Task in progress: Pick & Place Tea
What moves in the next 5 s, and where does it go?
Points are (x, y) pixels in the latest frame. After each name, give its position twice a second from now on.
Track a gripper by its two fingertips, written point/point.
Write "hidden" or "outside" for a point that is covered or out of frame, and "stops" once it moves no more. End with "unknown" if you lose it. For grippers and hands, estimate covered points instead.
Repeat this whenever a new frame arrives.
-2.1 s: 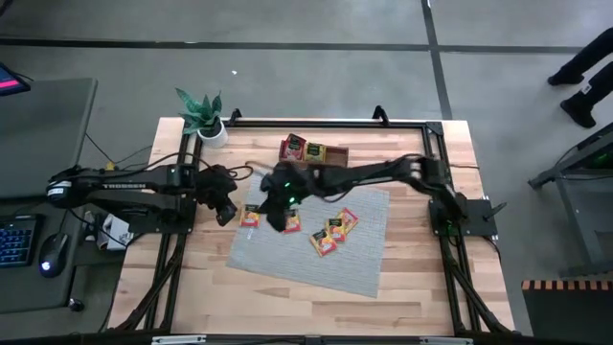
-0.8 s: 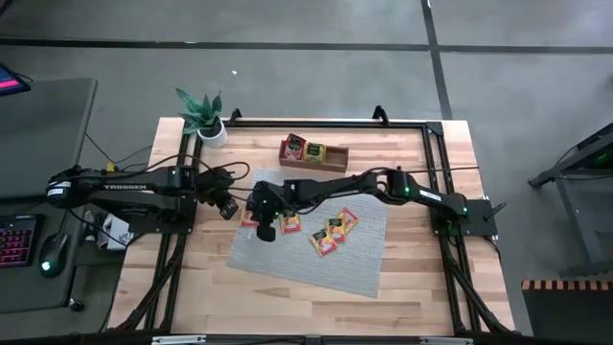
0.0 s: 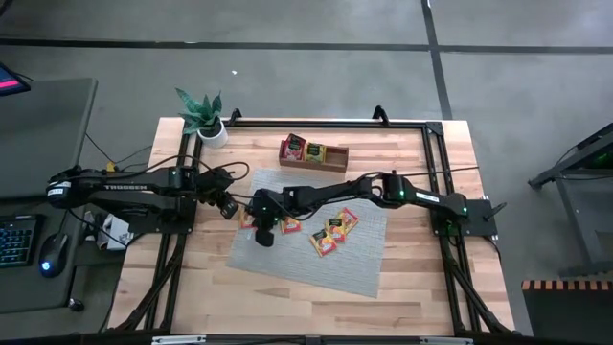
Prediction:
yellow and red tea packet: (249, 218) (249, 218) (248, 219) (248, 219) (248, 220) (249, 220) (251, 218) (256, 205) (274, 186) (294, 174) (308, 168)
robot's left gripper: (234, 200)/(234, 200) (237, 206)/(238, 207) (236, 212)/(243, 218) (243, 211)/(251, 216) (244, 213)/(248, 216) (246, 213)/(246, 213) (246, 210)/(246, 210) (253, 200)/(253, 200) (273, 181)/(273, 181) (288, 172)/(288, 172) (303, 164)/(303, 164)
robot's right gripper: (254, 227)/(254, 227) (261, 231)/(261, 231) (260, 231)/(260, 231) (259, 231)/(259, 231) (258, 231)/(258, 231) (258, 231)/(258, 231) (264, 228)/(264, 228) (276, 219)/(276, 219) (305, 196)/(305, 196) (316, 174)/(317, 171) (319, 173)/(319, 161)

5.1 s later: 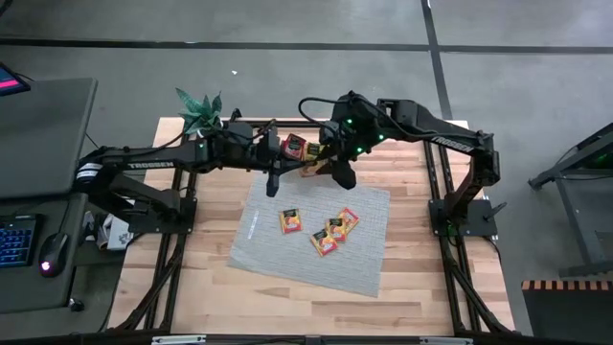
yellow and red tea packet: (310, 168) (310, 170) (310, 171) (310, 173) (309, 173) (311, 174) (318, 167) (327, 153) (332, 140) (333, 138) (331, 143)
robot's left gripper: (305, 164)/(305, 164) (305, 165)/(305, 165) (305, 167)/(305, 167) (304, 169)/(304, 169) (304, 169)/(304, 169) (304, 165)/(304, 169) (296, 154)/(298, 172) (270, 154)/(274, 172) (256, 160)/(260, 175) (252, 158)/(256, 173) (256, 165)/(260, 177)
robot's right gripper: (318, 172)/(318, 160) (318, 164)/(319, 152) (313, 178)/(314, 167) (313, 176)/(313, 166) (313, 171)/(313, 171) (313, 172)/(313, 172) (322, 168)/(322, 168) (331, 152)/(331, 152) (335, 131)/(335, 131) (336, 136)/(336, 136) (336, 140)/(336, 140)

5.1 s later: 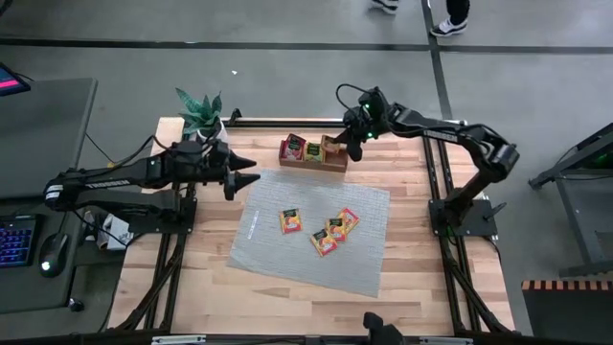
robot's left gripper: (257, 164)/(260, 176) (257, 163)/(260, 175) (258, 161)/(261, 172) (258, 161)/(261, 172) (258, 162)/(261, 173) (256, 170)/(260, 180) (265, 197)/(268, 204) (275, 213)/(275, 213) (284, 222)/(284, 222) (287, 227)/(287, 227) (289, 228)/(289, 228)
robot's right gripper: (335, 139)/(335, 139) (337, 144)/(337, 144) (339, 143)/(339, 143) (339, 144)/(339, 144) (340, 147)/(341, 141) (344, 146)/(346, 138) (334, 169)/(334, 161) (327, 188)/(327, 179) (313, 207)/(314, 198) (305, 212)/(307, 203) (302, 207)/(304, 198)

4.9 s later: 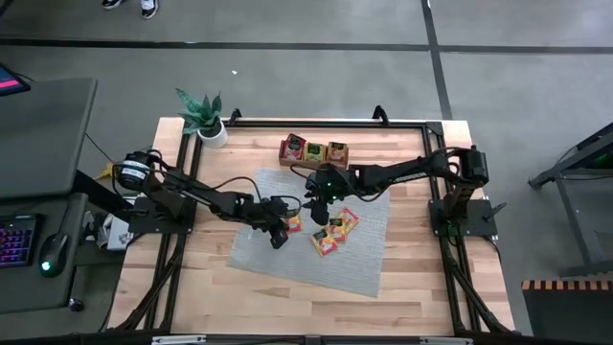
yellow and red tea packet: (291, 220) (293, 220) (293, 220) (293, 220) (292, 220) (292, 221) (291, 222) (291, 222) (291, 219) (311, 181) (331, 142)
robot's left gripper: (289, 228)/(289, 228) (287, 228)/(287, 228) (287, 228)/(287, 228) (286, 228)/(286, 228) (286, 230)/(286, 230) (286, 231)/(286, 231) (286, 231)/(286, 231) (283, 232)/(285, 238) (269, 214)/(273, 221) stops
robot's right gripper: (302, 206)/(304, 198) (302, 209)/(304, 201) (296, 211)/(300, 205) (295, 210)/(300, 206) (294, 215)/(298, 211) (293, 216)/(295, 212) (294, 214)/(294, 214) (294, 215)/(294, 214) (294, 211)/(294, 211) (306, 183)/(306, 183) (336, 138)/(336, 138)

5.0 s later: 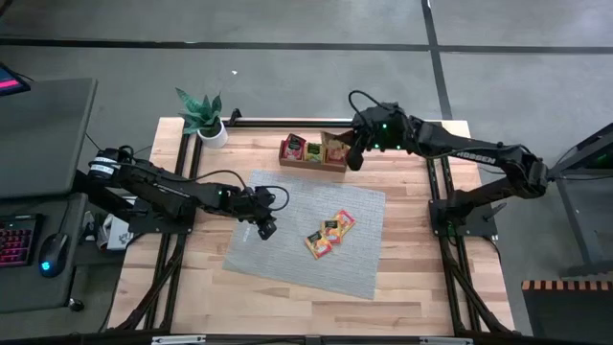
robot's left gripper: (272, 213)/(276, 219) (273, 211)/(278, 218) (274, 211)/(278, 218) (274, 212)/(279, 218) (274, 212)/(278, 218) (274, 212)/(278, 218) (275, 215)/(279, 222) (289, 224)/(291, 231) (301, 238)/(302, 242) (318, 252)/(318, 252) (320, 256)/(320, 256)
robot's right gripper: (336, 138)/(336, 138) (335, 134)/(335, 134) (345, 143)/(345, 143) (338, 146)/(338, 146) (342, 146)/(342, 146) (341, 149)/(342, 146) (349, 136)/(352, 131) (343, 181)/(344, 174) (339, 200)/(340, 191) (336, 219)/(337, 210) (336, 229)/(335, 221)

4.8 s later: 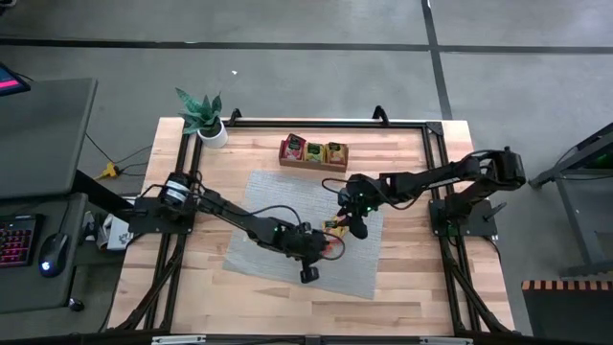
yellow and red tea packet: (321, 243) (322, 242) (322, 242) (323, 242) (323, 242) (323, 242) (322, 242) (322, 243) (320, 222) (335, 166) (336, 150)
robot's left gripper: (322, 257)/(322, 257) (317, 254)/(317, 254) (315, 255)/(315, 255) (314, 255)/(314, 255) (314, 255)/(314, 255) (314, 255)/(314, 255) (314, 255)/(314, 255) (309, 254)/(310, 257) (286, 228)/(289, 234) (281, 210)/(283, 214) (283, 188)/(283, 192)
robot's right gripper: (337, 225)/(336, 217) (335, 234)/(333, 226) (325, 237)/(325, 229) (320, 236)/(320, 229) (315, 236)/(315, 229) (317, 240)/(317, 234) (317, 239)/(317, 239) (317, 240)/(317, 240) (315, 228)/(315, 228) (341, 160)/(341, 160) (338, 143)/(338, 143)

